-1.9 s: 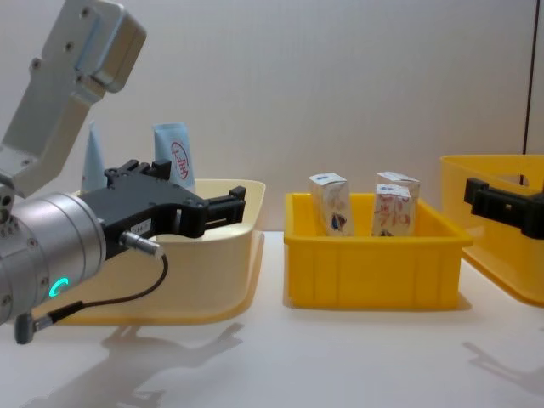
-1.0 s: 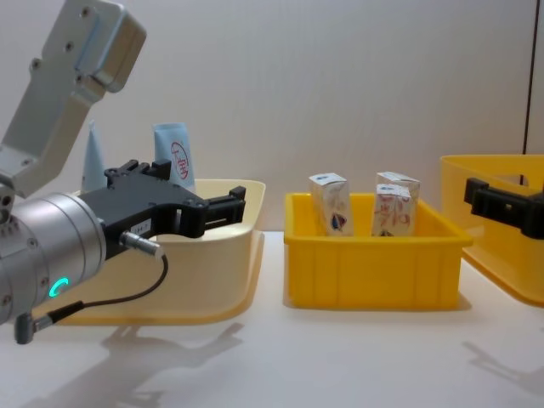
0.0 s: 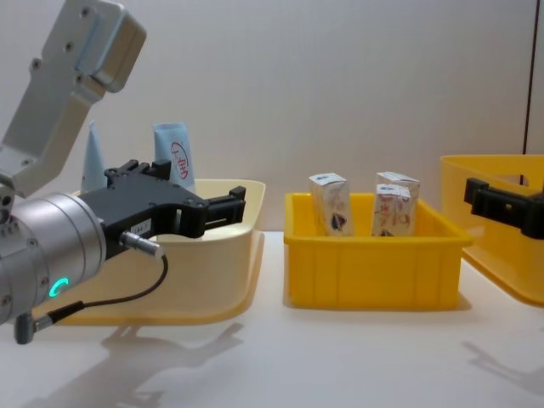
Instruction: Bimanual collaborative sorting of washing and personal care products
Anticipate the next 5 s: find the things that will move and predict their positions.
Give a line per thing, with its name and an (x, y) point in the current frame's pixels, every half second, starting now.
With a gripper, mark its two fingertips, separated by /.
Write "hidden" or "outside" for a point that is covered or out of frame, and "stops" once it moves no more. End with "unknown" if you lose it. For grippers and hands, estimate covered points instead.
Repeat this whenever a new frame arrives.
blue and white cleanser tube: (177, 200) (177, 200) (177, 200) (177, 200) (177, 200) (175, 200) (167, 199) (173, 167) (202, 104) (257, 96) (312, 88)
left gripper: (163, 169)/(239, 200) (151, 168)/(226, 197) (122, 173)/(197, 189) (130, 180)/(201, 191) (143, 186)/(209, 196) (152, 190)/(202, 200) (173, 196)/(190, 200) (176, 163)/(195, 166) (207, 91)/(225, 92) (264, 82)/(282, 82) (321, 73)/(339, 73)

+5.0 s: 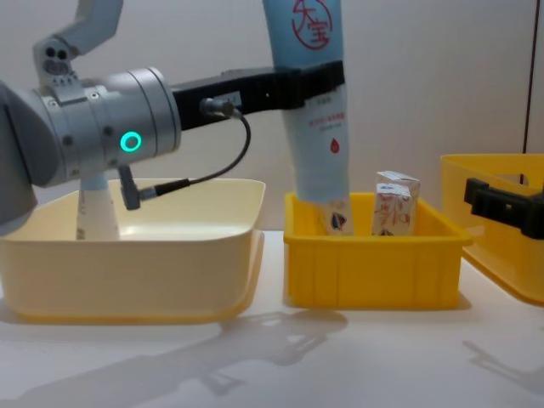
blue and white cleanser tube: (312, 88) (320, 106) (322, 111) (323, 113) (323, 114) (322, 115) (321, 115) (321, 118) (337, 113) hidden hidden
left gripper: (321, 73)/(339, 73) (331, 93)/(348, 94) (333, 99)/(351, 99) (334, 100)/(352, 101) (334, 101)/(352, 102) (333, 101)/(351, 102) (332, 101)/(350, 103) (317, 100)/(362, 103) (306, 97)/(371, 104) stops
right gripper: (472, 191)/(542, 180) (469, 190)/(542, 179) (445, 171)/(521, 160) (399, 161)/(465, 148) (355, 156)/(411, 141) (326, 169)/(365, 157) (297, 182)/(319, 174) (289, 186)/(307, 179) (311, 175)/(330, 168) outside outside

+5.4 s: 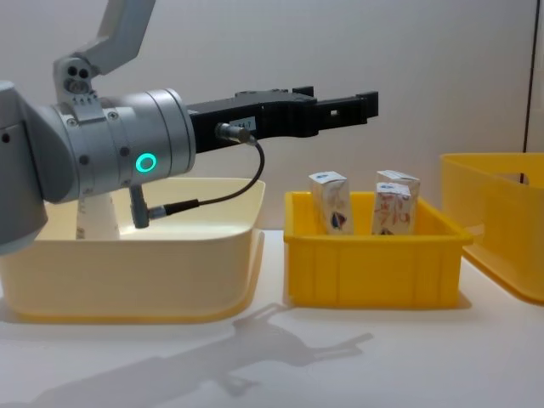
left gripper: (305, 96)/(372, 105) (305, 96)/(372, 105) (305, 96)/(372, 105) (305, 96)/(372, 105) (305, 96)/(372, 105) (305, 96)/(372, 105) (305, 96)/(372, 105) (285, 113)/(353, 126) (249, 137)/(318, 156) (199, 159)/(272, 185) (169, 168)/(244, 198)
right gripper: outside outside outside outside outside (542, 154)/(542, 152) outside (536, 88)/(542, 84) (519, 116)/(542, 110) (488, 164)/(542, 155) (473, 188)/(542, 177)

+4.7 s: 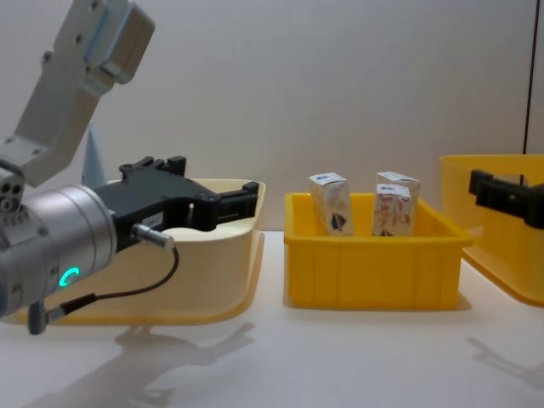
red-patterned tissue pack: (391, 231) (391, 231) (391, 231) (391, 231) (391, 231) (391, 231) (385, 230) (376, 229) (369, 218) (390, 153) (457, 82)
left gripper: (178, 166)/(252, 195) (163, 169)/(239, 200) stops
right gripper: (475, 183)/(542, 173) (471, 191)/(542, 180) (464, 184)/(542, 175) (421, 176)/(496, 166) (389, 184)/(461, 175) (362, 195)/(432, 187) (352, 200)/(414, 193) (352, 201)/(398, 196) (352, 193)/(386, 189) (372, 129)/(408, 125) (441, 57)/(480, 55)

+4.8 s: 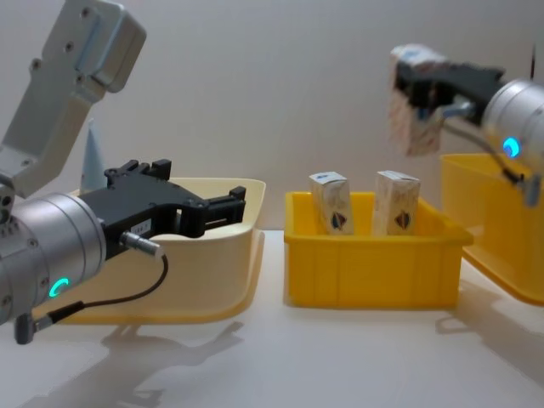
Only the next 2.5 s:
red-patterned tissue pack: (416, 100) (518, 54) hidden (542, 155) (511, 198) hidden
right gripper: (400, 76)/(437, 72) (504, 30)/(542, 28) outside (537, 120)/(542, 118) (522, 132)/(542, 130) (514, 129)/(542, 127)

